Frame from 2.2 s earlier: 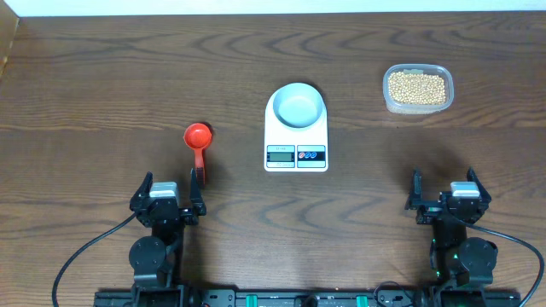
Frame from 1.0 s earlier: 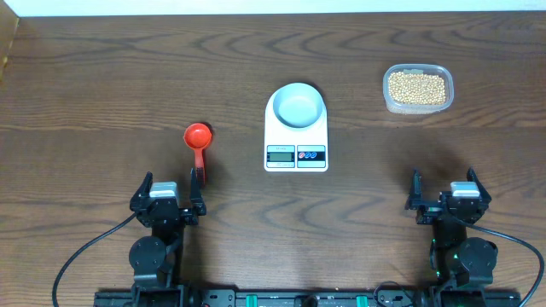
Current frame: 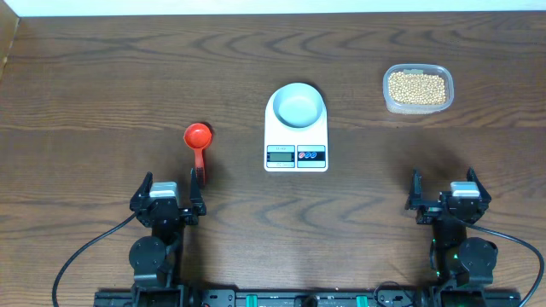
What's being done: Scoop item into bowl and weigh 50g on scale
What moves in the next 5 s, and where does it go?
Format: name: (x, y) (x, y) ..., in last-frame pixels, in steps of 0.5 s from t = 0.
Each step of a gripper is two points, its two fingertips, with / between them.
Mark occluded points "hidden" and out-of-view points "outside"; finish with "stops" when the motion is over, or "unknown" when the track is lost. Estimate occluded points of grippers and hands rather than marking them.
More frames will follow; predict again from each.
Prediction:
robot's left gripper: (152, 174)/(192, 173) (152, 174)/(192, 173) (152, 174)/(192, 173) (152, 174)/(192, 173) (152, 174)/(192, 173) (151, 175)/(192, 173) (148, 142)/(189, 141) (151, 114)/(190, 115) (152, 128)/(187, 127) (161, 138)/(194, 137) (163, 134)/(195, 133)

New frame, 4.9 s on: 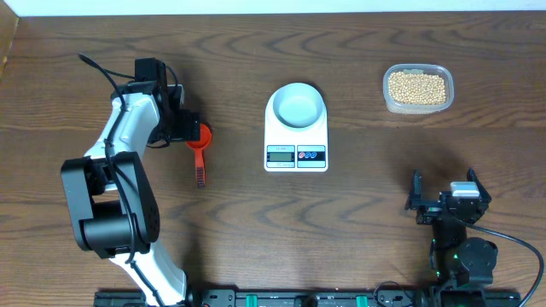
robot's left gripper: (163, 135)/(195, 134) (163, 134)/(195, 133) (166, 133)/(197, 132) (167, 134)/(199, 132) (169, 139)/(200, 136) (170, 143)/(201, 141) (170, 142)/(201, 140) (174, 141)/(198, 139) (182, 140)/(190, 139) stops

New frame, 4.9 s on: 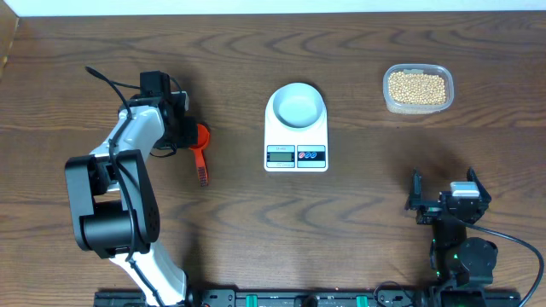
red measuring scoop: (198, 148) (198, 148) (192, 135) (189, 132) (191, 139) (194, 137) (202, 137) (210, 138) (223, 137) (247, 131) (259, 122)
robot's left gripper: (185, 139)/(187, 139) (185, 139)/(186, 139) (176, 121)/(177, 121) (165, 127)/(166, 126) (174, 145)/(175, 143) (177, 146)/(178, 145) (180, 149)/(180, 148) (193, 150)/(194, 148) (205, 150)/(206, 149) (232, 140)/(233, 138) (241, 131)/(241, 130)
robot's right gripper: (416, 170)/(466, 170) (416, 170)/(466, 170) (416, 170)/(466, 170) (416, 170)/(466, 170) (416, 170)/(466, 170) (416, 170)/(466, 170) (416, 170)/(466, 170) (416, 170)/(466, 170) (416, 170)/(467, 170) (414, 170)/(464, 169) (407, 167)/(448, 165)

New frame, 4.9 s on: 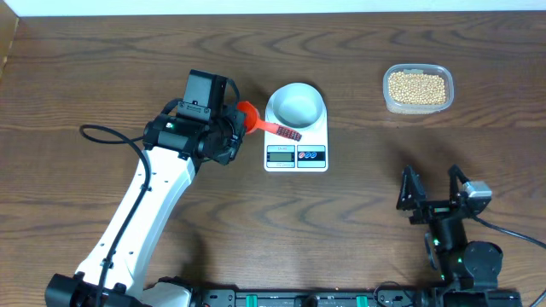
red measuring scoop: (259, 122) (259, 120) (258, 118) (266, 117) (282, 120) (290, 121) (298, 122) (302, 122) (306, 122) stops
robot's left gripper: (241, 131)/(241, 130) (241, 131)/(241, 129) (241, 131)/(241, 129) (247, 134)/(247, 132) (270, 129)/(270, 128) (283, 134)/(283, 133) (285, 135)/(285, 134) (289, 137)/(289, 135) (292, 137)/(292, 135) stops
robot's right gripper: (407, 168)/(448, 166) (388, 142)/(424, 137) (359, 112)/(372, 115) (312, 120)/(325, 122) (311, 118)/(324, 120) (308, 119)/(323, 121) (310, 119)/(323, 120) stops

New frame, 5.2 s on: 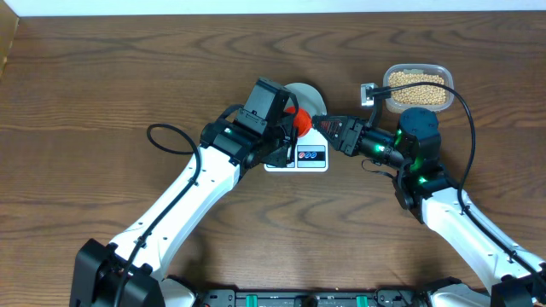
red measuring scoop: (310, 123) (310, 122) (310, 122) (310, 123) (312, 124) (316, 123) (331, 119) (346, 114) (386, 118) hidden hidden
robot's left gripper: (296, 137)/(296, 135) (296, 137)/(296, 135) (296, 137)/(296, 135) (293, 154)/(299, 118) (292, 155)/(300, 117) (284, 159)/(294, 119) (265, 162)/(286, 127) (258, 158)/(281, 125) (243, 145)/(278, 126) (241, 136)/(281, 137) (260, 137)/(262, 137)
robot's right gripper: (314, 120)/(319, 120) (316, 120)/(317, 120) (317, 120)/(317, 120) (317, 121)/(317, 121) (318, 123)/(318, 123) (320, 121)/(320, 121) (333, 112)/(333, 112) (343, 107)/(343, 107) (390, 105)/(390, 105) (418, 113)/(418, 113) (419, 114)/(419, 114)

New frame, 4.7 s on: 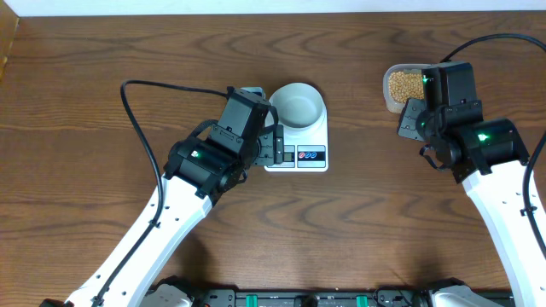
robot's left gripper: (243, 136)/(278, 137) (270, 143)/(272, 143) (286, 161)/(288, 161) (290, 151)/(292, 151) (290, 148)/(291, 148) (293, 151)/(295, 151) (292, 153)/(294, 153) (292, 156)/(294, 156) (296, 154)/(297, 154) (300, 154)/(302, 154) (301, 154)/(302, 154)

